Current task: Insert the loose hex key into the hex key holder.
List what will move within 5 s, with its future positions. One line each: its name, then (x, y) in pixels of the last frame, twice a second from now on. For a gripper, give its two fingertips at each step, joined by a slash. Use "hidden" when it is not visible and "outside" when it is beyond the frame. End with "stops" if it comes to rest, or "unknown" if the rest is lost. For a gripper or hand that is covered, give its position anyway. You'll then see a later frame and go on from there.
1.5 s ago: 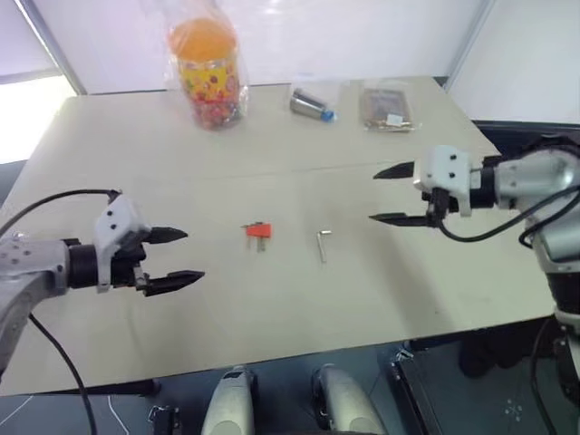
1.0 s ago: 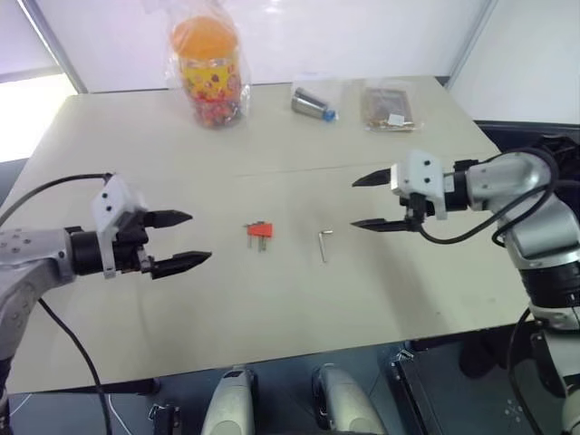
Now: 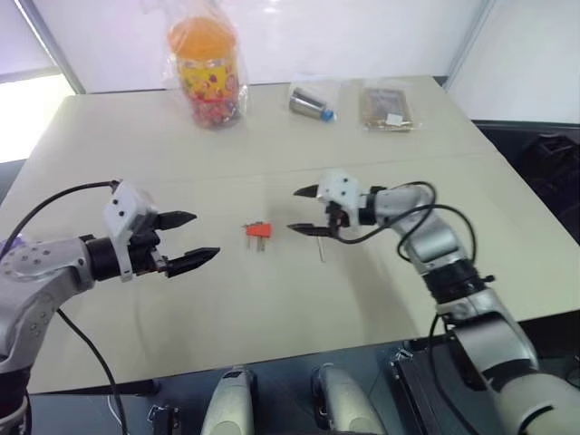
orange hex key holder: (258, 230) (256, 231) (253, 231) (250, 231) (246, 218) (250, 160) (250, 152) (248, 152) (246, 149) (247, 147) (236, 151)
left gripper: (198, 216)/(220, 249) (192, 220)/(216, 254) (186, 225)/(211, 258) (183, 225)/(210, 258) (186, 208)/(213, 242) (217, 149)/(242, 177) (235, 133)/(256, 160) (241, 135)/(260, 158) (244, 140)/(259, 153) (248, 145)/(259, 151) (239, 150)/(249, 155)
right gripper: (293, 194)/(286, 227) (278, 203)/(273, 234) (263, 213)/(259, 241) (259, 216)/(254, 241) (254, 210)/(252, 226) (260, 148)/(263, 168) (259, 138)/(263, 160) (257, 137)/(261, 160) (254, 134)/(260, 157) (268, 134)/(270, 159) (323, 142)/(305, 177)

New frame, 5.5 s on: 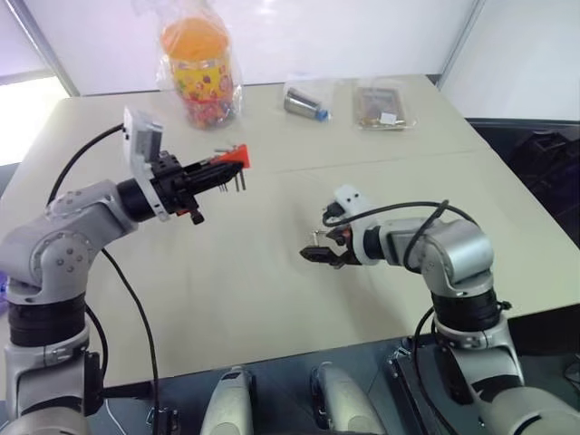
orange hex key holder: (232, 160) (230, 164) (225, 165) (226, 162) (234, 145) (238, 142) (240, 143) stops
silver hex key: (317, 244) (314, 244) (311, 242) (306, 114) (272, 65) (249, 78) (245, 86) (243, 89) stops
left gripper: (236, 159)/(244, 164) (234, 164)/(242, 169) (227, 164)/(236, 169) (230, 161)/(238, 166) (237, 144)/(246, 149) (241, 141)/(250, 146) (243, 142)/(252, 148) stops
right gripper: (324, 218)/(300, 252) (311, 220)/(293, 250) (304, 235)/(299, 240) (305, 109)/(300, 113) (271, 52)/(264, 56) (247, 65)/(241, 71) (242, 73)/(235, 79) (240, 76)/(234, 81) stops

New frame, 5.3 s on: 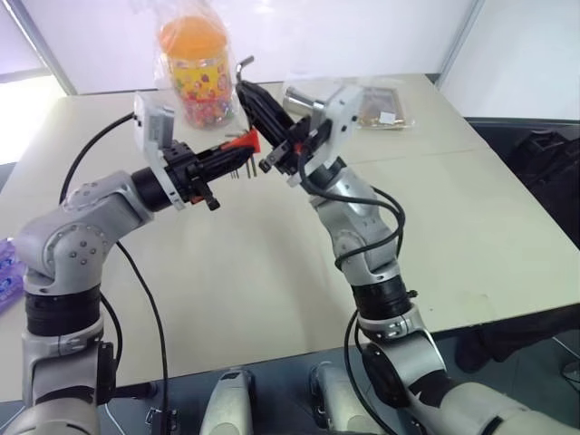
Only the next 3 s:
orange hex key holder: (242, 145) (241, 142) (246, 148) (279, 192) (294, 233) (290, 240) (288, 237)
silver hex key: (246, 92) (247, 95) (258, 135) (291, 196) (305, 236) (302, 244) (302, 242)
left gripper: (246, 143)/(254, 149) (245, 139)/(254, 145) (251, 145)/(259, 150) (284, 189)/(290, 194) (299, 230)/(305, 235) (266, 226)/(281, 236) (226, 209)/(253, 226)
right gripper: (243, 80)/(237, 85) (245, 83)/(239, 89) (303, 124)/(283, 140) (353, 158)/(326, 179) (366, 168)/(337, 189) (358, 186)/(336, 210) (349, 209)/(336, 237)

